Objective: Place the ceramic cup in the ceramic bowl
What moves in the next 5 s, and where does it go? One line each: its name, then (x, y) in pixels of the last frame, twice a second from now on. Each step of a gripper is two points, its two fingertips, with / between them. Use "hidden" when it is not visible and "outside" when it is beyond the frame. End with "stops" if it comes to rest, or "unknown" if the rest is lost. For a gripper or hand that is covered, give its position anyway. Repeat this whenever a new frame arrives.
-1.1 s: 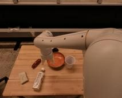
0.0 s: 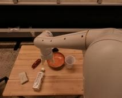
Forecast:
translucent white cup: (70, 62) (70, 62) (70, 62) (70, 62) (70, 62) (70, 62) (70, 62) (70, 61) (69, 58) (65, 55) (60, 56)
robot's right gripper: (43, 64)/(55, 63) (43, 64)/(55, 63) (43, 64)/(55, 63) (47, 60)/(58, 60) (56, 55)/(66, 56) (60, 57)/(70, 58) (61, 59)/(69, 61) (65, 60)/(66, 61) (65, 57)/(66, 57) (57, 52)/(58, 52) (52, 55)/(59, 54)

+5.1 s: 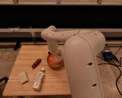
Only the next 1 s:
translucent white cup: (59, 56) (56, 57) (55, 57)
robot's right gripper: (52, 56)/(59, 55) (48, 57)/(60, 55) (46, 57)/(58, 55)

